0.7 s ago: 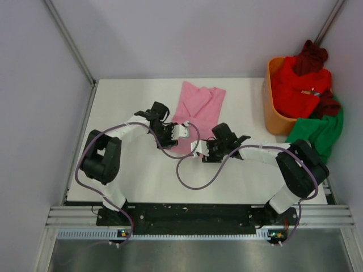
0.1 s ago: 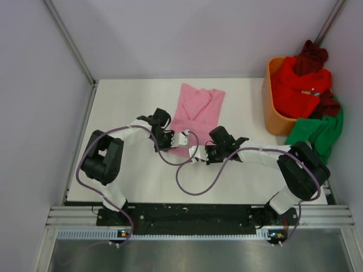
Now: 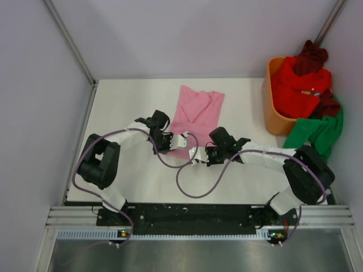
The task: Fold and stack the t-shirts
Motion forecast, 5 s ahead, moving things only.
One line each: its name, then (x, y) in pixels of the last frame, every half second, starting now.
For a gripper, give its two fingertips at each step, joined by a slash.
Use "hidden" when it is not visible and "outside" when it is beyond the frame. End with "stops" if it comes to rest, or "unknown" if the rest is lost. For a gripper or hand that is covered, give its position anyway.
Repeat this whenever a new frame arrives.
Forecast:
pink t-shirt: (195, 124) (192, 133) (192, 133) (195, 129) (196, 128) (196, 128) (196, 126) (196, 124) (163, 137) (128, 146) (108, 148)
robot's left gripper: (166, 153)/(166, 153) (162, 152)/(162, 152) (175, 111)/(175, 111) (180, 106)/(180, 106) (174, 91)/(182, 100) (172, 105)/(181, 111) (172, 120)/(180, 121) (178, 122)/(178, 122) (149, 134)/(149, 134) (102, 149)/(102, 149) (82, 144)/(82, 144)
robot's right gripper: (208, 159)/(208, 159) (210, 166)/(210, 165) (218, 128)/(218, 128) (220, 121)/(221, 121) (228, 115)/(231, 114) (220, 120)/(230, 120) (216, 128)/(219, 129) (213, 121)/(221, 123) (220, 117)/(237, 118) (223, 119)/(241, 117) (226, 119)/(245, 115)

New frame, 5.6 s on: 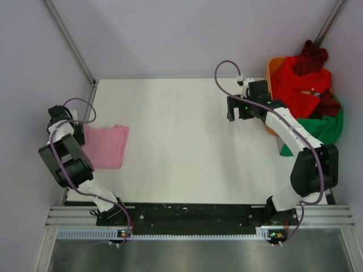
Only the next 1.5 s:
robot's left gripper: (69, 147)/(81, 145) (120, 123)/(137, 132) (145, 146)/(158, 159) (144, 140)/(159, 151)
robot's right gripper: (228, 117)/(246, 113) (231, 120)/(250, 117) (238, 137)/(258, 134) (245, 139)/(266, 139)

